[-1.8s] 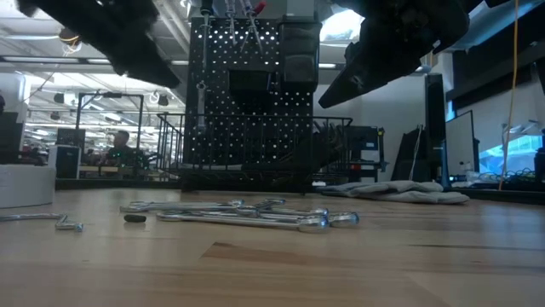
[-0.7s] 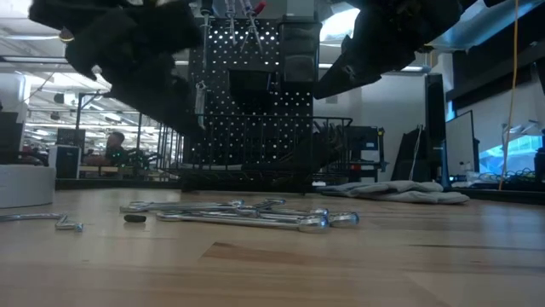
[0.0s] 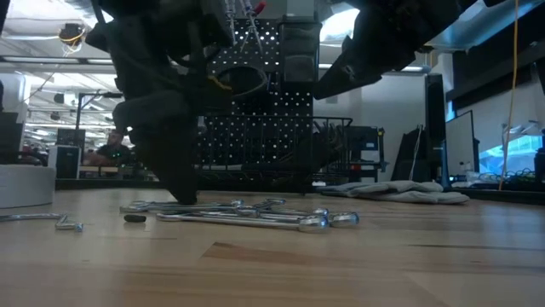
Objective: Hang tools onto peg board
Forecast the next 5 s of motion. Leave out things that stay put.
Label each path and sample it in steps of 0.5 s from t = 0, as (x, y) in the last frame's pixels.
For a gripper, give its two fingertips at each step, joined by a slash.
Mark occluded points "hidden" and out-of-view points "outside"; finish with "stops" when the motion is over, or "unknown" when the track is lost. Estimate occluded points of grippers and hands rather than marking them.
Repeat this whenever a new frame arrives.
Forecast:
robot's left gripper: (185, 208)/(183, 211) (170, 218)/(170, 219) (174, 212)/(174, 212) (178, 199)/(178, 199) (183, 196)/(182, 197) (177, 176)/(172, 178) (140, 167)/(135, 169) (139, 147)/(134, 146) (138, 148)/(134, 147) (138, 148)/(134, 147) (150, 144)/(143, 140)
robot's right gripper: (314, 79)/(312, 84) (324, 69)/(322, 77) (294, 115)/(294, 116) (273, 128)/(273, 128) (274, 131)/(271, 128) (263, 118)/(264, 116) (228, 139)/(233, 142) (229, 184)/(229, 184) (219, 174)/(220, 174) (233, 191)/(234, 191) (232, 195)/(233, 194)

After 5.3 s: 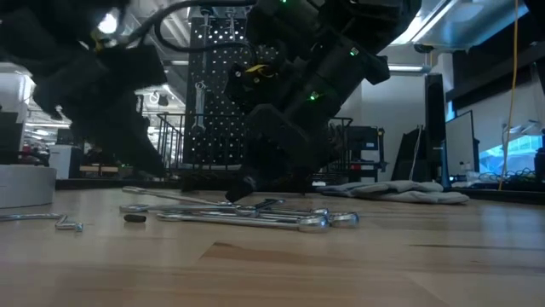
small silver wrench: (179, 197) (178, 198) (178, 199) (162, 179) (161, 102) (157, 51) (155, 72) (160, 77) (169, 82) (176, 90) (183, 96)
robot's left gripper: (164, 171)/(159, 169) (166, 210)/(160, 214) (161, 215)/(160, 216) (155, 186)/(153, 187) (169, 103)/(169, 104) (165, 52)/(165, 54) (158, 72)/(159, 74) (160, 75)/(160, 77) (168, 81)/(170, 83) (175, 89)/(177, 90) (183, 94)/(188, 96)
robot's right gripper: (232, 196)/(233, 195) (233, 196)/(233, 196) (232, 194)/(233, 193) (288, 127)/(288, 127) (396, 145)/(396, 144) (390, 144)/(390, 143) stops

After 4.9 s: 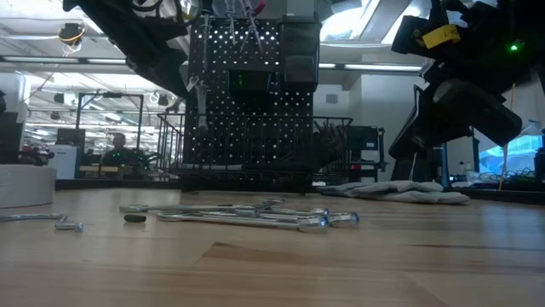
small silver wrench: (182, 96) (185, 96) (187, 96) (187, 96) (187, 96) (185, 95) (187, 96) (189, 96) (190, 96) stops
robot's left gripper: (183, 93)/(187, 95) (183, 87)/(189, 90) (180, 84)/(186, 81) (185, 96)/(192, 96) (192, 86)/(200, 86) (196, 77)/(204, 78) (200, 70)/(207, 70) (192, 64)/(194, 69) (192, 65)/(194, 72) (192, 72)/(195, 79) (193, 67)/(196, 74)

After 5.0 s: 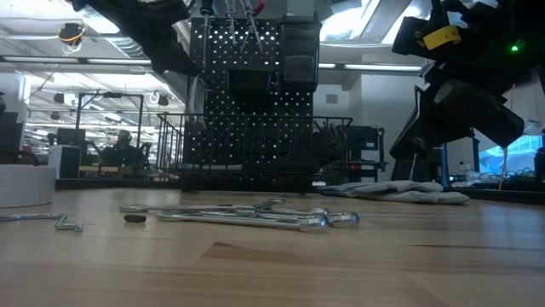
robot's left gripper: (193, 67)/(196, 74) (192, 65)/(196, 72) (191, 66)/(195, 73) (195, 50)/(199, 56) (176, 71)/(179, 71) (183, 82)/(178, 70) (148, 98)/(135, 83) (182, 162)/(171, 157) (203, 205)/(199, 210) (198, 217)/(193, 223) (195, 222)/(194, 223)

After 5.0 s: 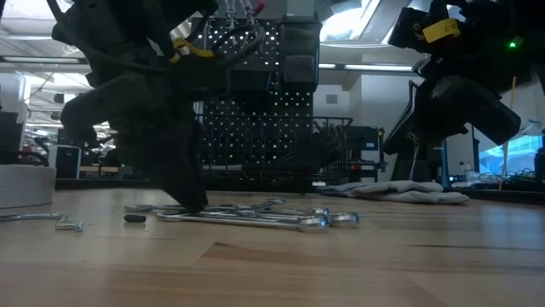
medium silver wrench: (191, 208) (182, 200) (178, 208) (178, 208) (179, 208) (177, 207) (169, 206) stops
robot's left gripper: (195, 222)/(194, 223) (195, 197)/(194, 198) (200, 187)/(200, 187) (209, 189)/(206, 191) (203, 213)/(199, 219) (202, 215)/(202, 216) (193, 199)/(193, 200) (200, 155)/(200, 155) (233, 162)/(228, 168) (274, 132)/(258, 147) (271, 124)/(277, 116)
robot's right gripper: (384, 140)/(384, 139) (383, 140)/(383, 138) (370, 132)/(370, 131) (371, 134)/(371, 132) (371, 134)/(371, 133) (371, 134)/(371, 132) (358, 124)/(358, 123) (345, 111)/(345, 110) (316, 136)/(316, 135) (364, 123)/(358, 123) (391, 107)/(386, 106)

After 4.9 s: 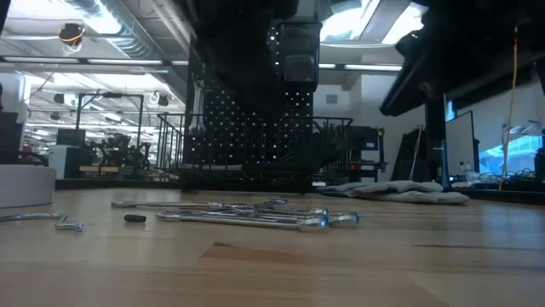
large silver wrench: (295, 216) (296, 216) (299, 215) (275, 204) (264, 184) (259, 135) (259, 124) (262, 121) (266, 118) (264, 105) (258, 86)
robot's left gripper: (276, 115)/(279, 109) (252, 199)/(264, 201) (255, 214)/(268, 217) (248, 225)/(249, 226) (251, 204)/(251, 204) (248, 137)/(248, 137) (247, 131)/(247, 131) (248, 129)/(248, 129) (256, 123)/(256, 123) (261, 120)/(261, 120) (254, 113)/(254, 113)
robot's right gripper: (385, 100)/(379, 100) (392, 110)/(389, 109) (390, 108)/(387, 108) (388, 107)/(385, 106) (381, 101)/(379, 101) (326, 78)/(325, 83) (307, 99)/(305, 105) (302, 101)/(301, 102) stops

